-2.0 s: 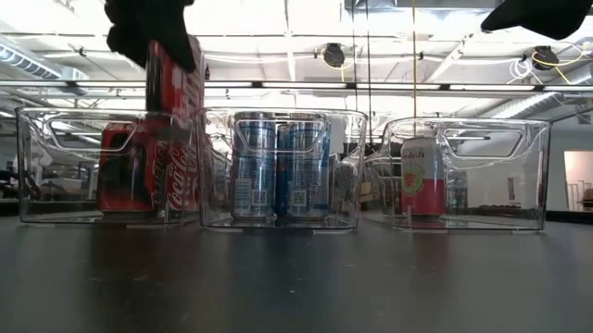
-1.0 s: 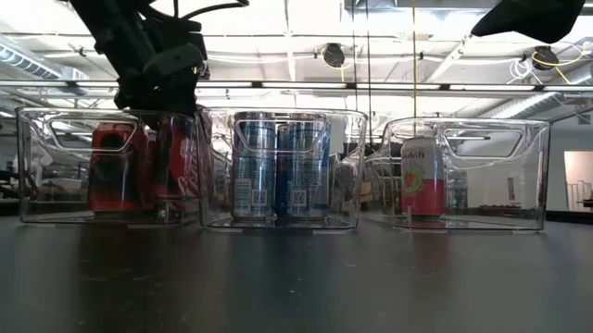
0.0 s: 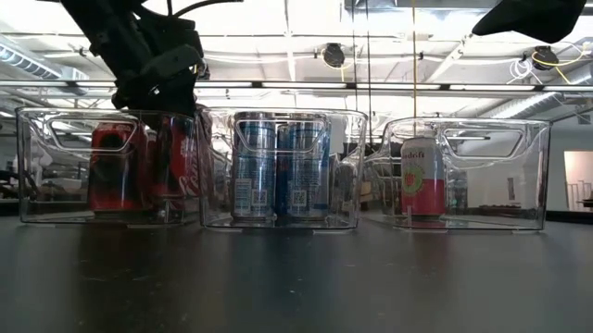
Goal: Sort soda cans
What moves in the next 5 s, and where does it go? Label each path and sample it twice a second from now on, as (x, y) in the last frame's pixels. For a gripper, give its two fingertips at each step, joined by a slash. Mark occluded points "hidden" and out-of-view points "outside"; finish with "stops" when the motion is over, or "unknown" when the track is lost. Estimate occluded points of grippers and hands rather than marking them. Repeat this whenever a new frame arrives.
left gripper: (165, 142)/(186, 140) (165, 142)/(186, 141) (162, 143)/(186, 143) (162, 143)/(187, 144) (176, 124)/(195, 119) (191, 106)/(202, 93) (189, 69)/(200, 36) (144, 88)/(167, 48) (117, 120)/(154, 103) (115, 138)/(160, 133) (116, 153)/(169, 154)

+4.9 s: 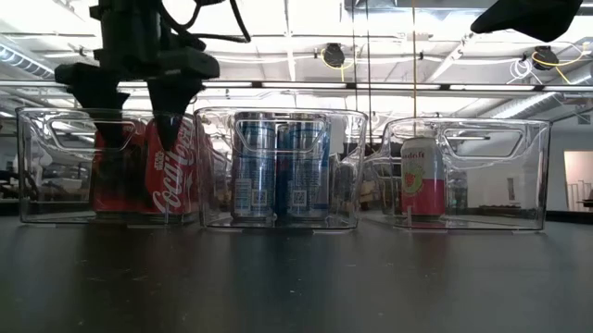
left gripper: (116, 153)/(168, 152) (117, 154)/(175, 163) (117, 154)/(176, 160) (149, 108)/(199, 94) (184, 56)/(228, 33) (209, 21)/(250, 0) outside outside outside outside (232, 0)/(264, 0)
right gripper: (470, 30)/(475, 33) (471, 31)/(475, 34) (471, 31)/(475, 34) (471, 31)/(475, 34) (471, 30)/(475, 34) (483, 35)/(488, 39) (501, 43)/(507, 47) outside outside outside outside

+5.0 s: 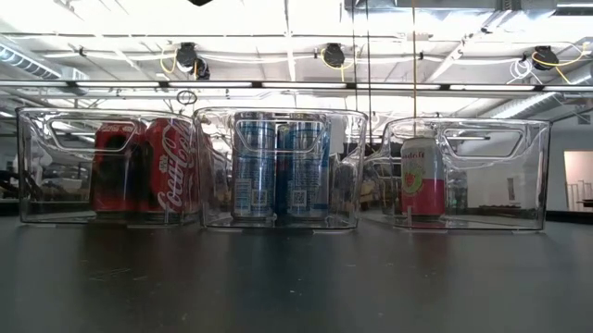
pink and white Spindrift can: hidden hidden hidden hidden hidden hidden (439, 46) (389, 118) (385, 157) (386, 175) (386, 177)
left gripper: (232, 0)/(264, 0) (236, 0)/(268, 0) (248, 0)/(277, 0) (253, 6)/(279, 0) (238, 38)/(260, 0) (210, 52)/(225, 0) (178, 55)/(188, 0) (171, 56)/(178, 0) (168, 57)/(173, 0) stops
right gripper: outside outside outside outside outside outside (431, 18)/(473, 19) (372, 98)/(407, 94) (364, 135)/(391, 132) (361, 151)/(391, 150) (359, 153)/(392, 152)

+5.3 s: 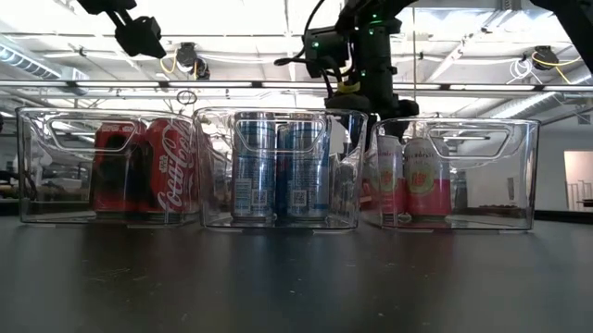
right gripper: (357, 155)/(394, 154) (369, 131)/(396, 134) (431, 46)/(465, 61) outside outside outside outside outside outside outside (516, 16)/(546, 15)

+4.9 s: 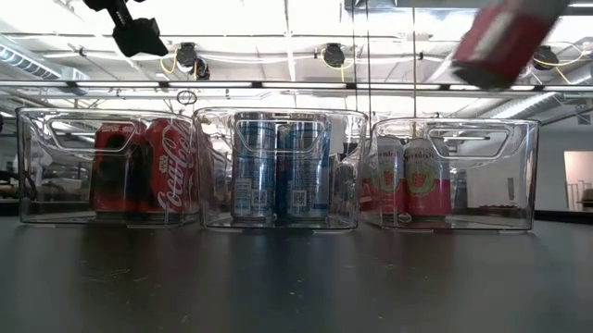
pink and white Spindrift can: (513, 25) (483, 95) (457, 154) (448, 167) (438, 176) stops
left gripper: (169, 54)/(176, 0) (169, 54)/(176, 0) (169, 54)/(176, 0) (169, 54)/(176, 0) (169, 54)/(176, 0) (168, 56)/(174, 3) (164, 68)/(166, 17) (115, 63)/(136, 18) (67, 47)/(95, 12) (37, 25)/(60, 0) outside
right gripper: (524, 0)/(556, 0) (485, 78)/(509, 75) (452, 143)/(469, 137) (442, 153)/(464, 149) (442, 142)/(470, 145) (449, 84)/(482, 100) (439, 6)/(473, 41) (483, 2)/(509, 35) (527, 2)/(548, 45) (554, 5)/(574, 64) outside

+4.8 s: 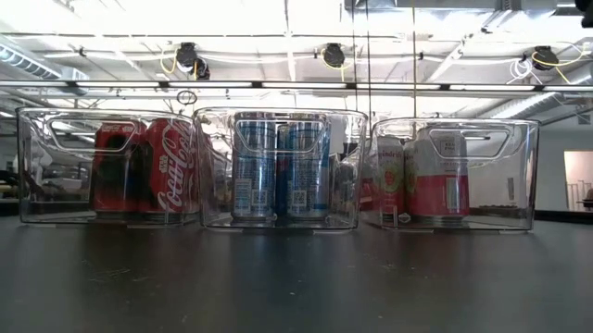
pink and white Spindrift can: hidden hidden hidden hidden hidden hidden hidden (295, 106) (305, 126) (329, 141) (354, 141)
left gripper: outside outside outside outside outside (31, 13)/(69, 0) (124, 38)/(174, 22) (217, 64)/(279, 44) (270, 91)/(332, 77) (297, 99)/(379, 78) (320, 93)/(436, 52)

